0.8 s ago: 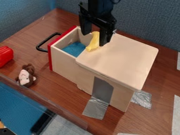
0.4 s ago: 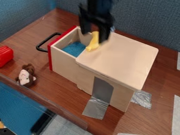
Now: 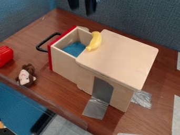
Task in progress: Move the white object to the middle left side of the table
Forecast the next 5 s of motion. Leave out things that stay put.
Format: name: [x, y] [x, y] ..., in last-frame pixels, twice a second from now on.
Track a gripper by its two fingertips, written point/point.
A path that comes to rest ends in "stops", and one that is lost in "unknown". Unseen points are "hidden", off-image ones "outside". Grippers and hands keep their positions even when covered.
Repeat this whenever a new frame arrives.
white garlic-shaped toy: [83, 32] [83, 32] [83, 32] [83, 32] hidden hidden hidden [57, 37] [53, 38] [48, 38] [47, 39]
black robot gripper: [75, 8]/[90, 15] [73, 1]/[80, 7] [73, 10]/[79, 17] [78, 21]/[84, 29] [85, 29]/[91, 37] [80, 31]/[87, 39] [75, 32]/[83, 40] [72, 33]/[80, 40] [60, 25]/[67, 31] [46, 19]/[54, 23] [37, 24]/[48, 32]

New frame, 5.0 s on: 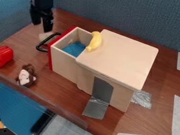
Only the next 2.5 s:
white garlic-shaped toy: [47, 39] [47, 38] [49, 36] [50, 34] [48, 33] [47, 33]
black robot gripper: [37, 24]/[48, 32] [34, 30]/[45, 39] [35, 32]/[45, 41] [37, 32]/[47, 41] [40, 31]/[51, 40] [43, 30]/[53, 39]

